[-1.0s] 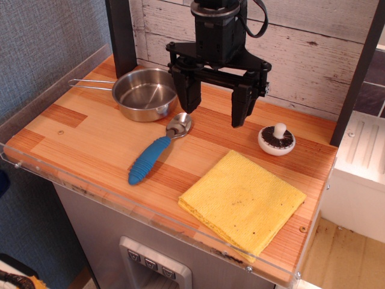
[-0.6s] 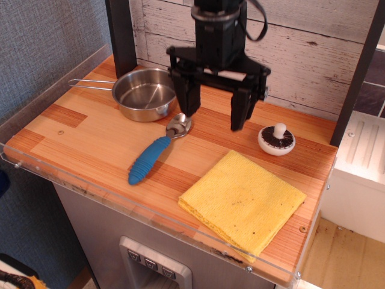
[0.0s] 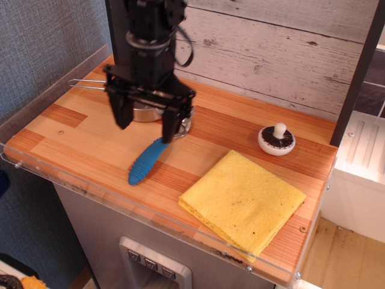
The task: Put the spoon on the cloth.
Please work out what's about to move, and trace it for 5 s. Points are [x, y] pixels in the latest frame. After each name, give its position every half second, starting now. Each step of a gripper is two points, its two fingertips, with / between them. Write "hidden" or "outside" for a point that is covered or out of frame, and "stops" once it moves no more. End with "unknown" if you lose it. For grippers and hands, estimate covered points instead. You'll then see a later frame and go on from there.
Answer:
metal spoon with blue handle: [159, 148] [159, 148] [159, 148] [162, 141] [191, 129] [235, 143] [254, 171] [255, 193] [257, 197] stops
black robot gripper: [123, 128]/[167, 143] [125, 142]/[167, 155] [131, 152]/[171, 163] [141, 148]/[170, 157] [175, 138]/[197, 146] [217, 153]/[240, 163] [232, 176]/[258, 189] [221, 178]/[254, 195] [184, 143]/[234, 164] [163, 133]/[210, 146] [158, 137]/[205, 149]

